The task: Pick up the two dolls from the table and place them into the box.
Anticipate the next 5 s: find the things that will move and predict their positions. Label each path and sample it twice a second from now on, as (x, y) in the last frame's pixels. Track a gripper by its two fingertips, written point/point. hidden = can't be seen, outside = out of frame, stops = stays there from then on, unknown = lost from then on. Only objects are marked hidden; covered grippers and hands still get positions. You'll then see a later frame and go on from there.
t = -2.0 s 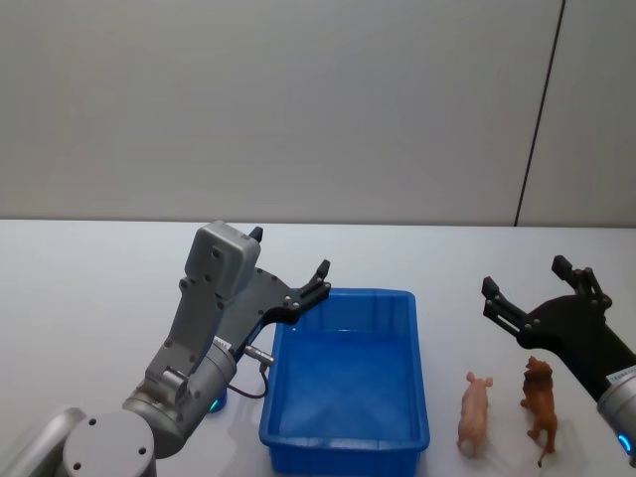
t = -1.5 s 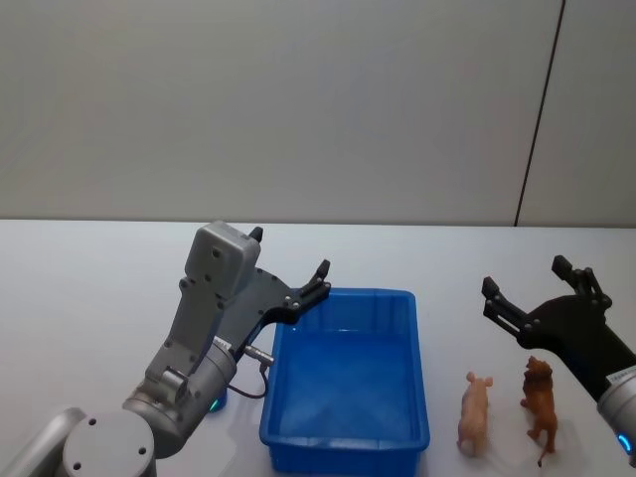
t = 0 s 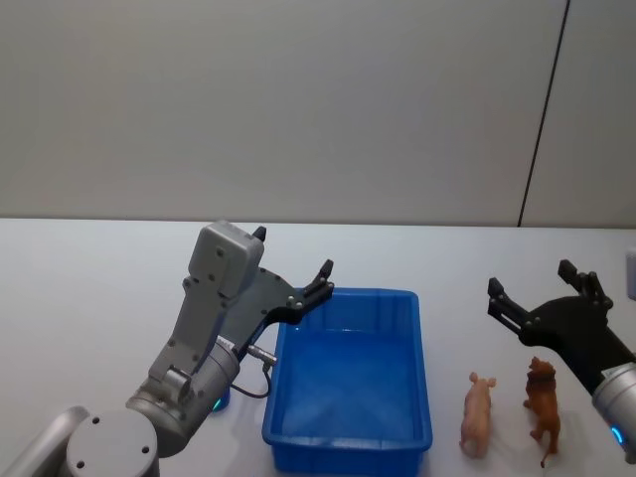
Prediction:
brown toy lion: (540, 403) (540, 403) (540, 403) (540, 403) (540, 403) (538, 402) (523, 373) (502, 334) (456, 314) (395, 324) (346, 353)
robot's right gripper: (488, 288)/(553, 269) (495, 311)/(560, 296) (507, 347)/(573, 336) (509, 379)/(574, 371) (504, 398)/(565, 392) (512, 405)/(547, 401) (522, 379)/(547, 377) (497, 334)/(522, 329) (440, 319)/(462, 310) (368, 325)/(388, 313) (328, 343)/(362, 321)

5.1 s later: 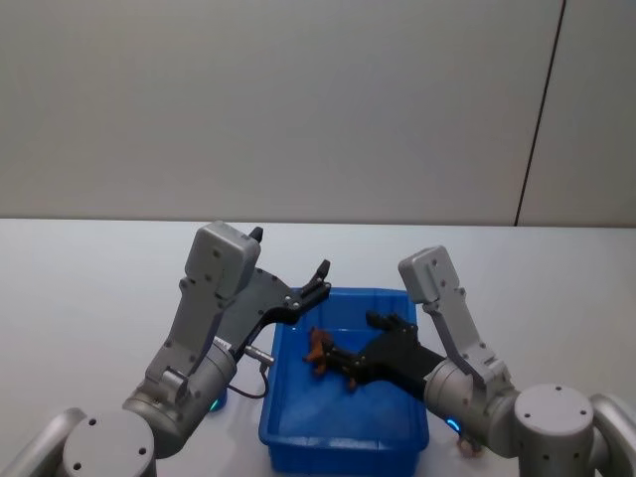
pink toy pig: (474, 414) (474, 414) (474, 414) (474, 414) (474, 414) (474, 414) (474, 414) (483, 412) (467, 375) (450, 337) (391, 335)
robot's right gripper: (326, 347)/(367, 320) (351, 343)/(402, 315) (394, 338)/(452, 315) (430, 362)/(491, 346) (437, 394)/(500, 380) (436, 413)/(499, 401) (442, 418)/(500, 408) (459, 415)/(489, 410) (462, 389)/(486, 385) (431, 340)/(454, 335) (368, 326)/(389, 319)

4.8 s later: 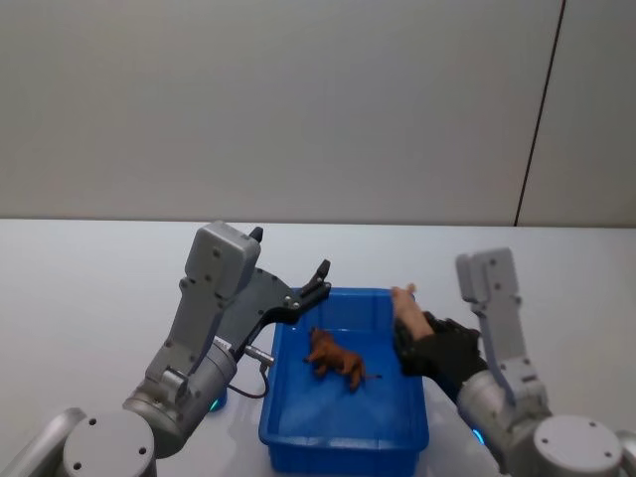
pink toy pig: (415, 323) (355, 352) (331, 382) (325, 391) stops
robot's left gripper: (257, 230)/(320, 261) (257, 230)/(320, 261) (257, 230)/(320, 261) (257, 230)/(321, 261) (256, 231)/(320, 262) (235, 249)/(298, 274) (201, 287)/(262, 305) (172, 325)/(231, 338) (163, 347)/(220, 357) (175, 361)/(220, 368) (189, 368)/(209, 371)
robot's right gripper: (397, 328)/(419, 321) (343, 329)/(366, 319) (337, 331)/(385, 314) (402, 320)/(460, 306) (447, 321)/(508, 310) (461, 322)/(523, 312) (465, 322)/(528, 312) stops

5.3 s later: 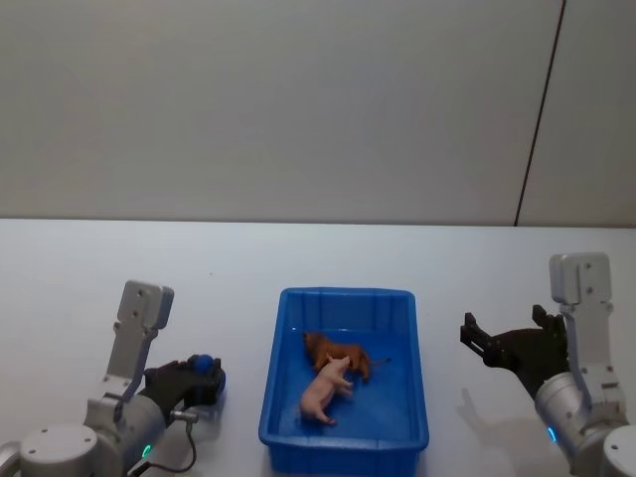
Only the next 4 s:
rounded blue toy: (207, 378) (230, 337) (271, 316) (312, 314) (336, 320) (344, 323) (347, 358) (357, 399) (378, 376)
robot's left gripper: (196, 359)/(212, 362) (220, 318)/(231, 322) (264, 295)/(271, 299) (316, 297)/(322, 301) (338, 300)/(344, 304) (345, 302)/(349, 306) (346, 300)/(356, 308) (338, 291)/(370, 315) (332, 287)/(376, 321)

